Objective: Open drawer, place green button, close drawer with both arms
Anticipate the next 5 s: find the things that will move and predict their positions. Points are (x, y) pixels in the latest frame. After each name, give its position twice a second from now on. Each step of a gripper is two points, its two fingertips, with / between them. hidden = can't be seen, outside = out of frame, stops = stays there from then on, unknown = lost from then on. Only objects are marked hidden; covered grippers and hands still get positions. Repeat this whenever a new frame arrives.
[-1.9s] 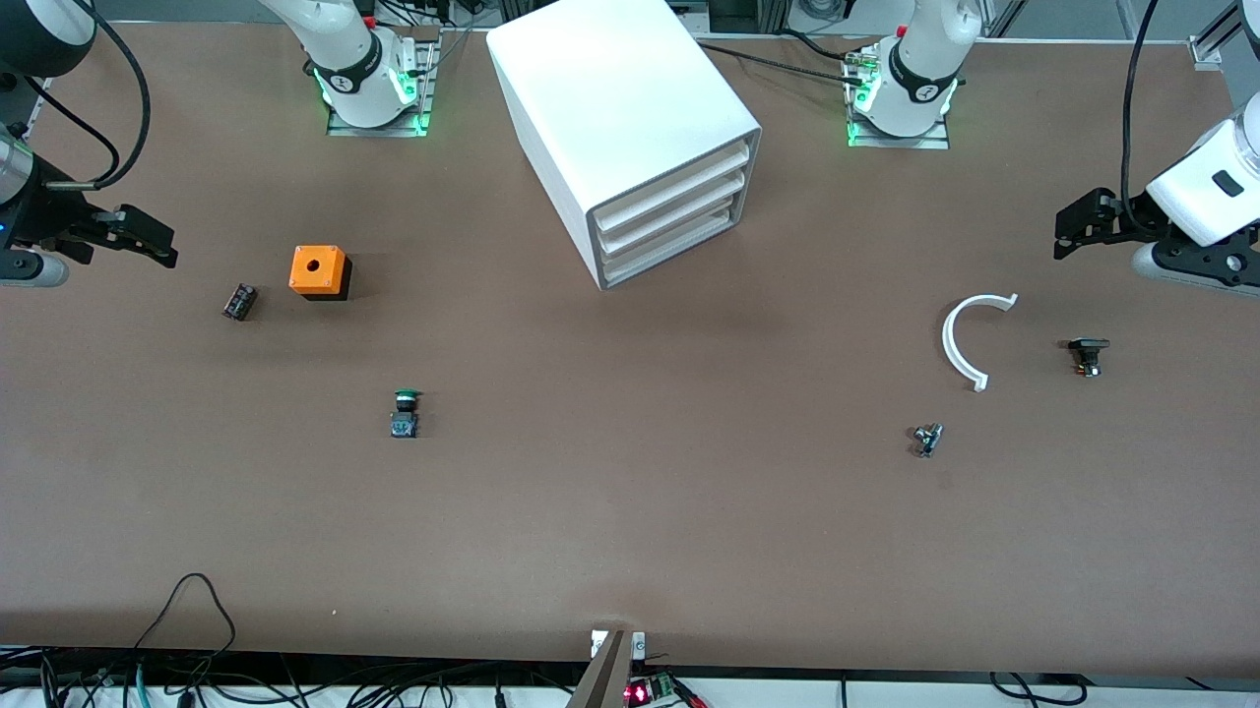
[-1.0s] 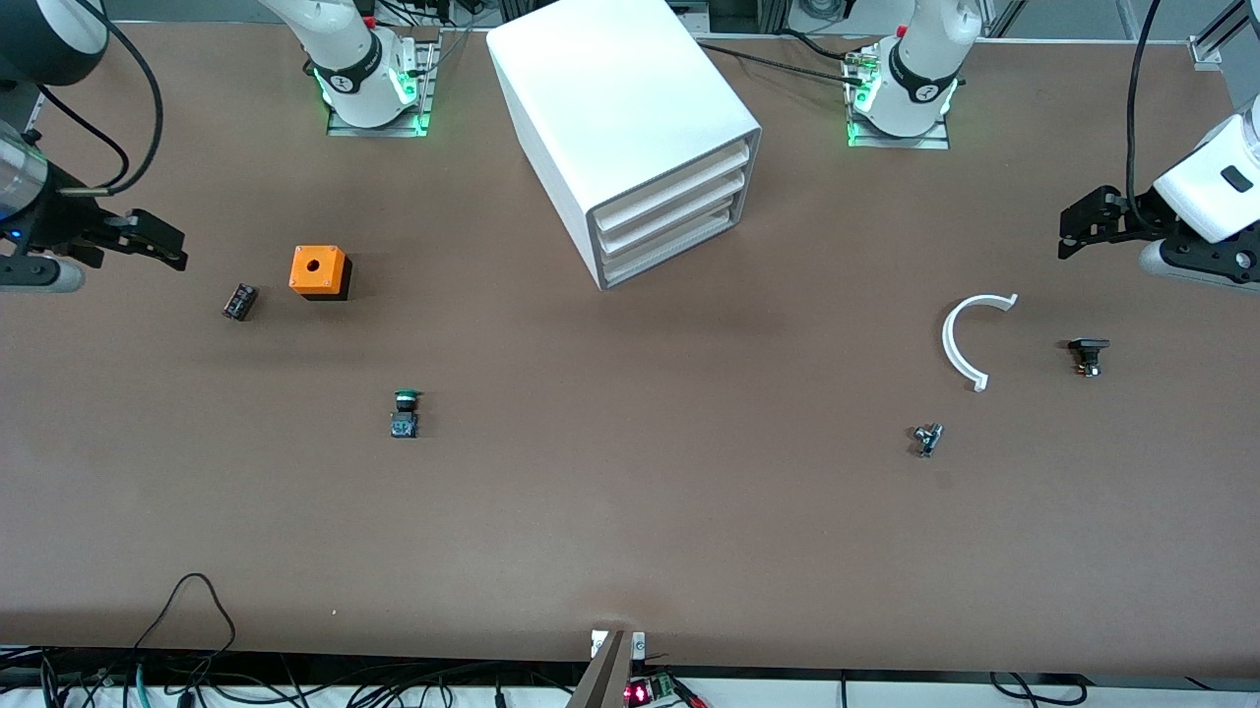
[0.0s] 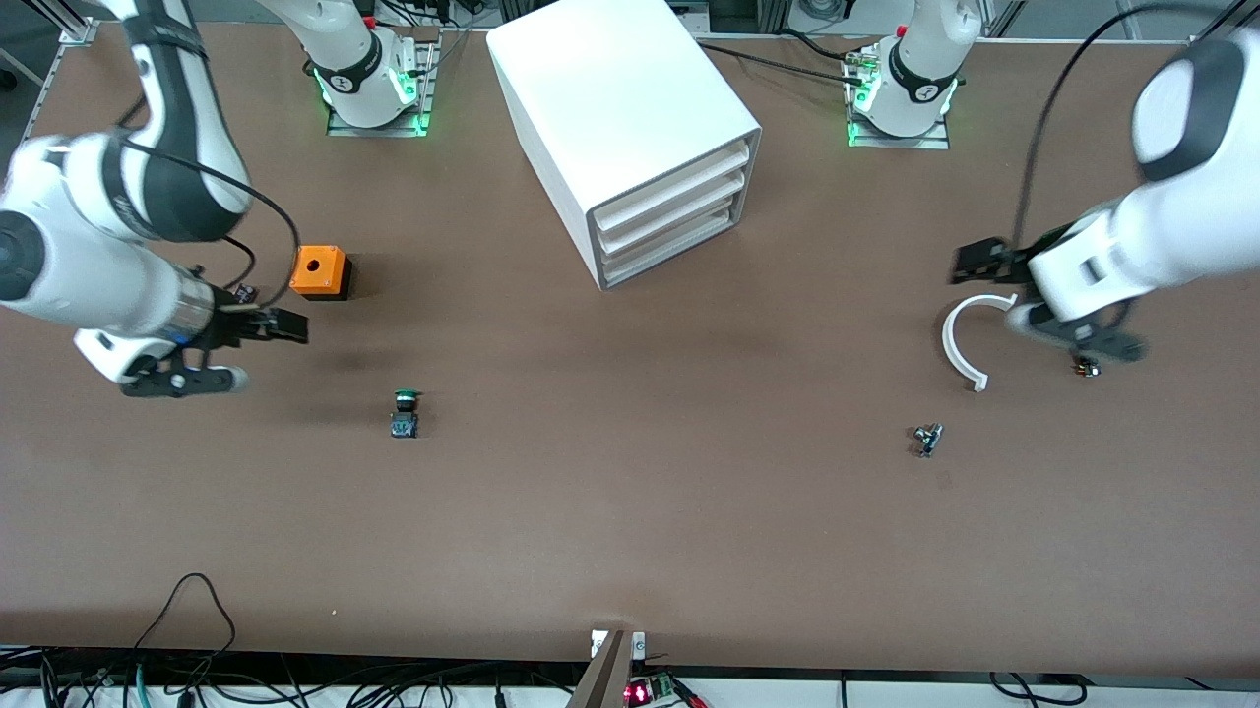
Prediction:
green push button: (404, 413) (404, 413) (404, 413) (404, 413) (404, 413) (404, 413) (404, 413) (399, 416) (475, 392) (566, 347) (654, 299)
white drawer: (642, 201) (642, 201) (642, 201) (642, 201) (646, 205) (667, 230) (690, 262) stops
robot's left gripper: (948, 278)/(1010, 299) (797, 272)/(833, 289) (724, 243)/(751, 261) (685, 224)/(710, 240) (681, 223)/(692, 230) (709, 260)/(715, 264) (744, 307)/(751, 311) (831, 354)/(861, 370) (965, 304)/(1028, 326) (1052, 264)/(1134, 267) (1055, 275)/(1136, 274)
robot's right gripper: (241, 341)/(303, 338) (314, 363)/(372, 361) (350, 397)/(403, 398) (360, 405)/(412, 406) (376, 405)/(427, 404) (384, 409)/(418, 404) (392, 410)/(411, 407) (383, 425)/(402, 420) (447, 406)/(467, 396) (558, 348)/(570, 329) (649, 312)/(650, 292)

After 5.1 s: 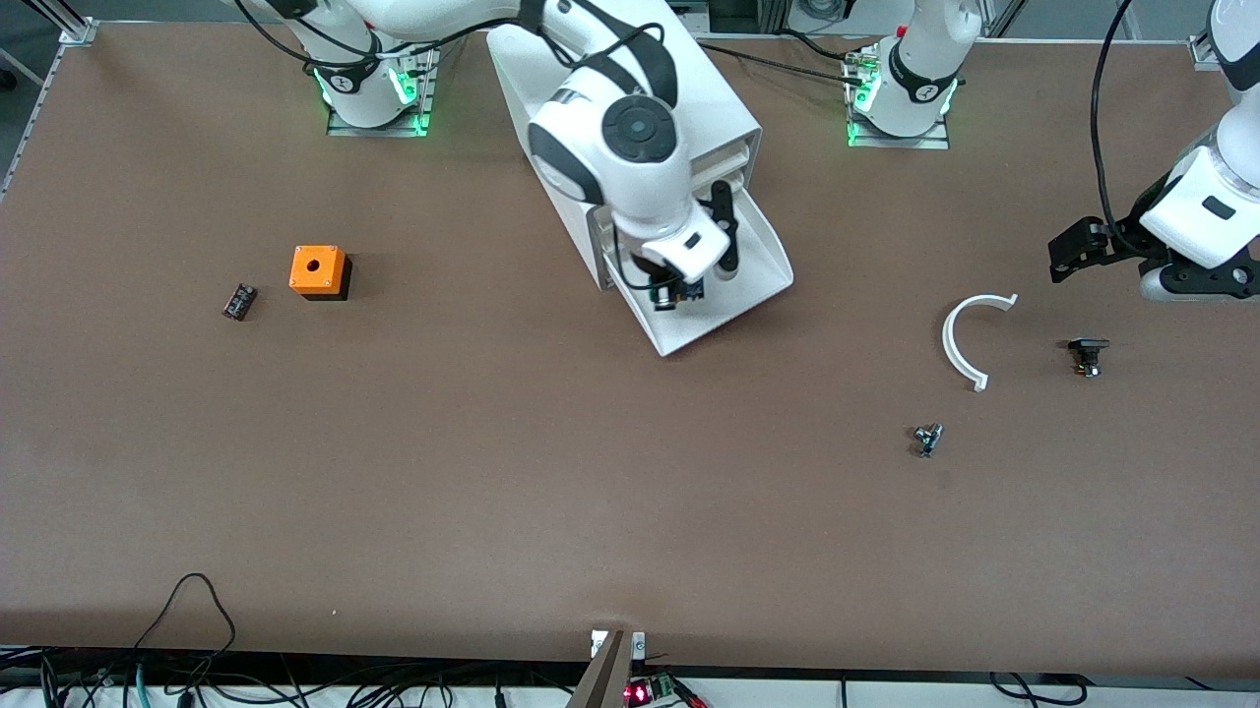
green push button: (669, 291) (687, 282) (691, 276) stops
robot's left gripper: (1056, 276)/(1137, 275) (1059, 281)/(1141, 280) (1060, 284)/(1140, 284) (1038, 294)/(1113, 295) (1046, 296)/(1122, 295) (1042, 298)/(1117, 297) (1037, 296)/(1112, 296) (1037, 294)/(1111, 294) (1036, 296)/(1110, 296) (890, 359)/(949, 343) (782, 380)/(829, 357)
robot's right gripper: (663, 305)/(662, 285) (682, 292)/(676, 274) (687, 285)/(681, 268) (694, 294)/(686, 267) (705, 304)/(697, 253) (605, 368)/(635, 315) (491, 392)/(555, 363) (322, 369)/(394, 373) (138, 348)/(210, 366) (90, 303)/(167, 316) (94, 270)/(172, 279)

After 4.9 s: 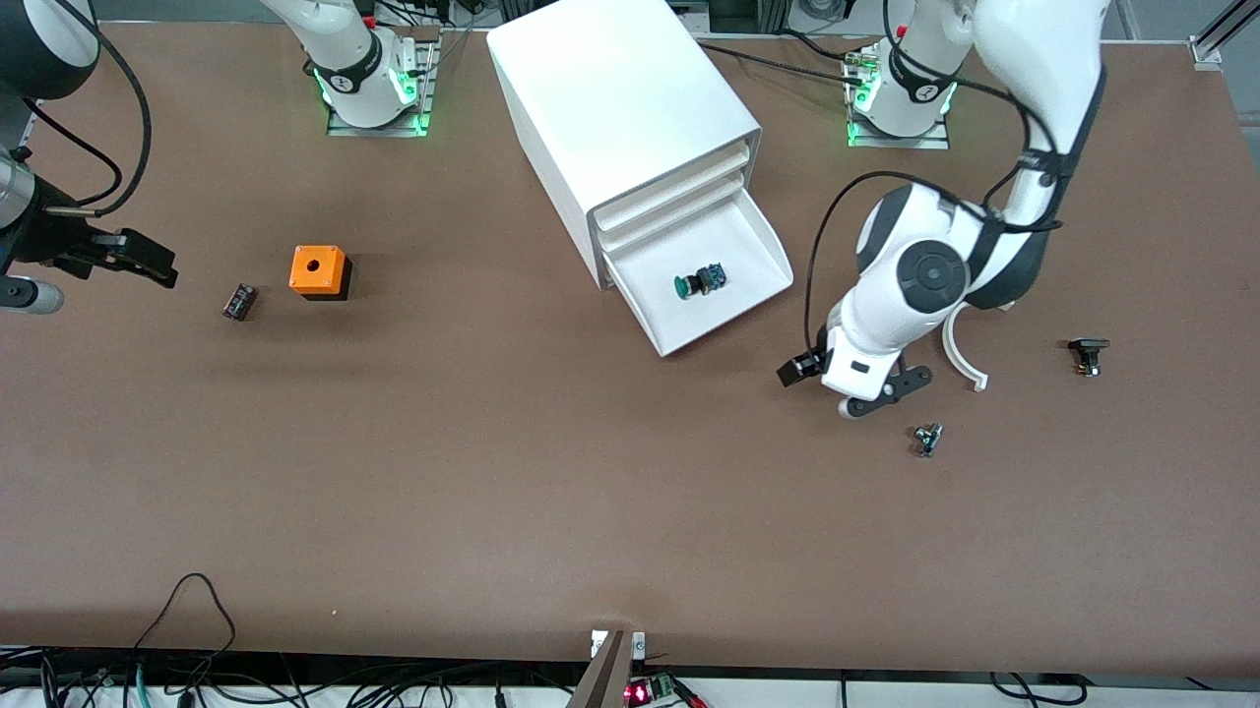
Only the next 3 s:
green push button: (699, 281) (699, 281) (671, 242) hidden hidden hidden hidden
white drawer: (695, 269) (695, 269) (660, 222) (642, 201) stops
robot's left gripper: (788, 379)/(836, 356) (739, 348)/(782, 325) (680, 286)/(725, 270) (672, 264)/(719, 250) (819, 345)/(872, 324) (991, 274)/(1064, 271) (1067, 244)/(1148, 254)
robot's right gripper: (92, 272)/(170, 281) (102, 241)/(178, 248) (103, 238)/(179, 246) (103, 239)/(179, 246) (105, 237)/(180, 244) (100, 233)/(177, 236) (99, 231)/(177, 233)

